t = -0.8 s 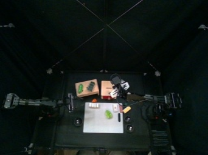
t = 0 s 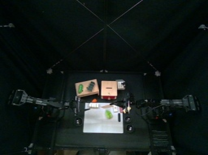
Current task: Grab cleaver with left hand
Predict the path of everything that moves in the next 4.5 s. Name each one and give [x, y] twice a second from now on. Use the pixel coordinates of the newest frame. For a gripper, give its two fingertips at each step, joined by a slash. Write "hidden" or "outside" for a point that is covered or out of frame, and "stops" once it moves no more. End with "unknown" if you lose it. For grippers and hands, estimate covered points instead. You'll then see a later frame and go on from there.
robot's left gripper: [90, 103]/[89, 111] [102, 105]/[102, 113] [101, 102]/[102, 109] [103, 104]/[103, 108] [102, 105]/[102, 108] [100, 104]/[100, 107] [101, 106]/[101, 109] [101, 107]/[101, 108] [100, 108]/[100, 109] [99, 108]/[99, 109]

